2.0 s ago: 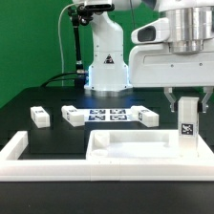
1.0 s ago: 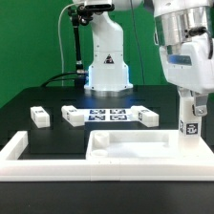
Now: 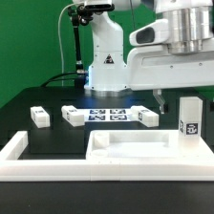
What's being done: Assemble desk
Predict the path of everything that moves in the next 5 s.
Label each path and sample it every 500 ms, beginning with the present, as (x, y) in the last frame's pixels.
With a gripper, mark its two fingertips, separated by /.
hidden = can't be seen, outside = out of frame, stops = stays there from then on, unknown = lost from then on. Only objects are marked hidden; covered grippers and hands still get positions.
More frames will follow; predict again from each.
white table leg with tags: (190, 127) (190, 127) (184, 127) (178, 126) (174, 126) stops
white square tabletop: (142, 150) (142, 150) (139, 148) (135, 147) (133, 146) stops
robot gripper: (166, 113)/(212, 111) (178, 115)/(205, 115) (173, 116)/(195, 118) (161, 115)/(190, 120) (155, 103)/(193, 107) (159, 93)/(197, 97) (164, 90)/(203, 93) (168, 90)/(208, 92) (173, 92)/(212, 92) (173, 94)/(210, 92) (153, 105)/(182, 101)

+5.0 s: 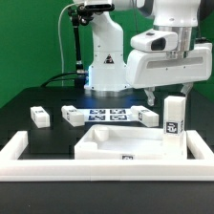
white table leg with tags: (145, 116) (145, 116) (145, 116) (145, 116) (145, 116) (145, 116) (146, 115) (145, 110) (142, 98) (139, 86) (123, 84)
robot gripper: (153, 105)/(182, 101) (146, 105)/(174, 100) (142, 105)/(170, 101) (139, 110)/(166, 106) (135, 115)/(162, 111) (136, 119)/(160, 115) (142, 118)/(156, 116) (141, 112)/(155, 110) (136, 97)/(152, 96) (131, 82)/(148, 82) (115, 73)/(133, 74)

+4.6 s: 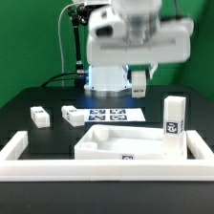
white table leg with tags: (139, 84) (120, 84) (101, 84) (91, 89) (72, 88) (76, 92) (68, 87) (78, 93) (87, 104) (90, 112) (90, 114)
robot gripper: (130, 79)/(147, 79) (111, 72)/(130, 73) (93, 64)/(112, 66) (83, 67)/(103, 68) (63, 65)/(84, 67) (67, 68)/(87, 70) (58, 64)/(79, 64) (68, 70)/(88, 70) (76, 82)/(97, 81) (79, 89)/(99, 89) (79, 91)/(99, 90)

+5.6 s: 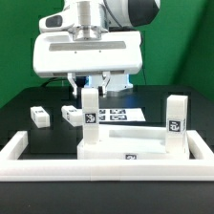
white table leg with tags: (176, 124) (174, 124) (173, 124) (173, 124) (173, 124) (173, 124) (173, 124) (174, 124) (180, 124) (183, 123) (186, 123)
white square tabletop: (135, 145) (133, 145) (131, 145) (131, 145) (131, 145) (131, 145) (131, 145) (133, 145) (137, 145) (139, 145) (140, 146)
white table leg with tags: (91, 120) (88, 120) (87, 120) (87, 120) (87, 120) (87, 120) (87, 120) (87, 120) (89, 120) (93, 121) (99, 123)
robot gripper: (80, 96)/(100, 96) (74, 96)/(104, 96) (69, 96)/(106, 96) (68, 96)/(108, 96) (73, 99)/(113, 93) (73, 102)/(113, 94) (71, 105)/(112, 96) (69, 109)/(104, 102) (77, 107)/(97, 104) (83, 105)/(101, 107) (96, 105)/(109, 113)

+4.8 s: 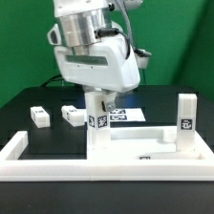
robot gripper: (92, 105)/(106, 111) (103, 105)/(114, 114) (89, 107)/(114, 109) (78, 109)/(112, 105) (80, 110)/(104, 107) (81, 110)/(97, 110) (82, 110)/(100, 111) (84, 110)/(107, 111) (86, 110)/(114, 111) (83, 112)/(118, 108) (86, 111)/(107, 111)

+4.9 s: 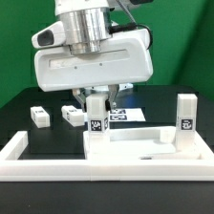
white table leg with tags: (186, 123) (186, 123) (186, 123) (186, 123) (185, 124) (182, 126) (184, 125) (189, 126) stops
white table leg with tags: (98, 125) (97, 125) (100, 126) (100, 126) (97, 125) (93, 125) (93, 124) (98, 127) stops
robot gripper: (86, 111)/(108, 110) (89, 109)/(104, 113) (98, 107)/(103, 115) (92, 111)/(116, 113) (85, 113)/(113, 112) (78, 113)/(101, 111) (78, 113)/(96, 112) (91, 109)/(95, 116) (98, 109)/(100, 117) (89, 111)/(118, 113) (81, 116)/(122, 113)

